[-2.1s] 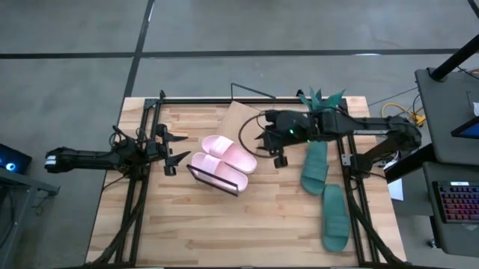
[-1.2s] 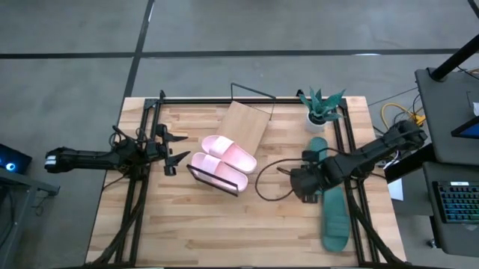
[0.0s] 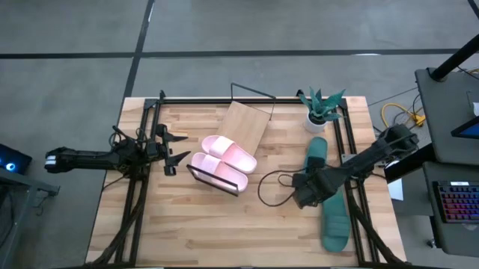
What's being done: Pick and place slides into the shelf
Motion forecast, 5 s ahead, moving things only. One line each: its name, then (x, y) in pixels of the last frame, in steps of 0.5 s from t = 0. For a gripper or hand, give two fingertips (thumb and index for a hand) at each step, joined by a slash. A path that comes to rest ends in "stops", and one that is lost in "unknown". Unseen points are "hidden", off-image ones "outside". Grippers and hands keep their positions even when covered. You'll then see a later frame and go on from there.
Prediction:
green slide sandal: (315, 165) (315, 165) (311, 166) (308, 167) (294, 156) (280, 145) (254, 148) (243, 144) (239, 127) (236, 121) (237, 123)
robot's right gripper: (306, 183)/(307, 174) (310, 177)/(310, 171) (310, 173)/(310, 173) (303, 169)/(303, 169) (293, 163)/(293, 163) (287, 149)/(287, 149) (264, 149)/(264, 149) (252, 142)/(252, 142) (248, 127)/(248, 127) (244, 121)/(244, 121) (245, 117)/(245, 117)

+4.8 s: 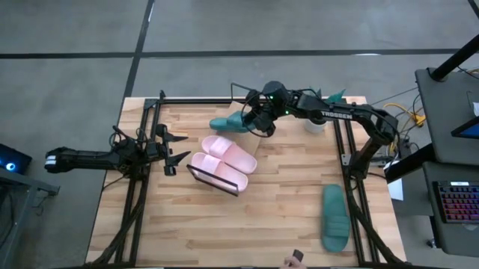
green slide sandal: (236, 123) (240, 124) (244, 128) (246, 130) (246, 133) stops
human hand: (281, 267)/(287, 259) (288, 267)/(293, 260) (292, 267)/(296, 261) outside outside outside outside outside outside outside outside
robot's right gripper: (244, 119)/(244, 119) (251, 120)/(251, 120) (256, 127)/(256, 127) (257, 133)/(257, 133) (257, 136)/(254, 131) (254, 131)/(251, 124) (261, 152)/(259, 148) (266, 148)/(266, 145) (272, 157)/(270, 151) (272, 156)/(268, 148) (270, 151)/(266, 144)

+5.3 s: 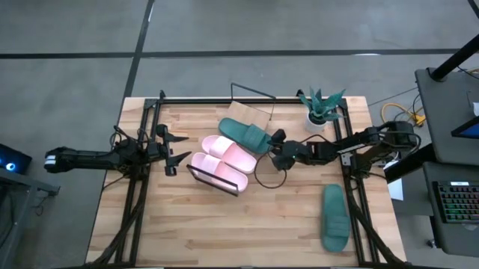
robot's right gripper: (270, 149)/(267, 143) (269, 146)/(268, 145) (263, 147)/(263, 146) (265, 150)/(264, 149) (266, 153)/(264, 148) (265, 155)/(262, 148) (271, 163)/(269, 155) (302, 192)/(299, 183) (326, 205)/(326, 198) (333, 216)/(332, 209) (334, 222)/(332, 215)

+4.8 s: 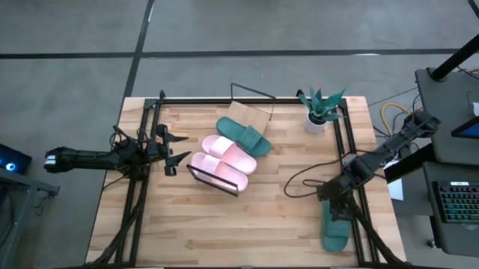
green slide sandal: (335, 217) (335, 220) (324, 215) (302, 193) (290, 163) (286, 143) (283, 136) (279, 133) (276, 131) (273, 130) (264, 113)
robot's left gripper: (189, 139)/(191, 151) (189, 139)/(191, 151) (189, 139)/(191, 151) (185, 136)/(188, 148) (190, 136)/(192, 150) (221, 133)/(223, 147) (245, 135)/(246, 149) (251, 134)/(252, 147) (252, 138)/(253, 141) (250, 132)/(250, 134) (247, 121)/(247, 122)
robot's right gripper: (333, 221)/(331, 214) (331, 228)/(329, 222) (331, 226)/(331, 226) (302, 208)/(302, 208) (284, 175)/(285, 175) (279, 154)/(279, 153) (278, 147)/(278, 147) (269, 148)/(269, 148) (266, 150)/(266, 150) (272, 141)/(273, 137) (288, 140)/(290, 134)

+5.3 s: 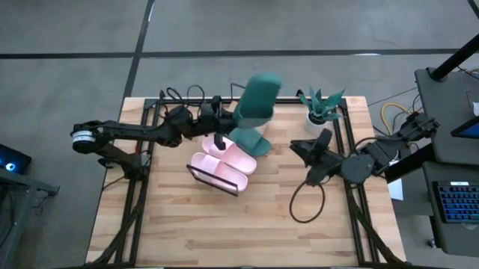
green slide sandal: (257, 101) (261, 103) (261, 104) (255, 99) (256, 94) (259, 94) (261, 100) (265, 113) (269, 125) (273, 135) (273, 136)
robot's left gripper: (241, 112)/(241, 114) (248, 120)/(247, 121) (247, 122)/(247, 123) (245, 116)/(244, 117) (249, 114)/(248, 115) (251, 115)/(251, 116) (252, 121)/(249, 126) (244, 119)/(235, 136) (218, 132)/(210, 152) (228, 124)/(228, 142) (242, 119)/(245, 135)
robot's right gripper: (291, 145)/(291, 142) (277, 153)/(276, 152) (266, 146)/(263, 146) (260, 140)/(258, 141) (258, 130)/(256, 131) (258, 127)/(257, 127) (259, 125)/(259, 125) (270, 126)/(270, 125) (279, 151)/(279, 150) (291, 160)/(291, 159) (289, 161)/(289, 160)

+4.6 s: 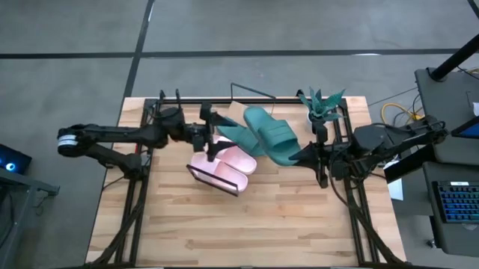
green slide sandal: (273, 137) (272, 136) (272, 138) (269, 129) (266, 122) (266, 128) (266, 132) (265, 132) (263, 131) (259, 123) (255, 115)
robot's left gripper: (232, 123)/(233, 140) (243, 116)/(247, 132) (251, 117)/(253, 129) (249, 117)/(250, 120) (244, 108)/(244, 111) (247, 118)/(248, 120) (248, 121)/(249, 123) (248, 121)/(249, 123) (247, 118)/(249, 128) (226, 131)/(226, 145) (211, 129)/(211, 144)
robot's right gripper: (290, 161)/(290, 160) (288, 161)/(288, 160) (289, 165)/(288, 163) (287, 160)/(287, 154) (292, 156)/(292, 145) (294, 145)/(294, 135) (283, 139)/(282, 130) (280, 134)/(280, 133) (278, 130)/(278, 130) (269, 119)/(269, 119) (266, 109)/(266, 109)

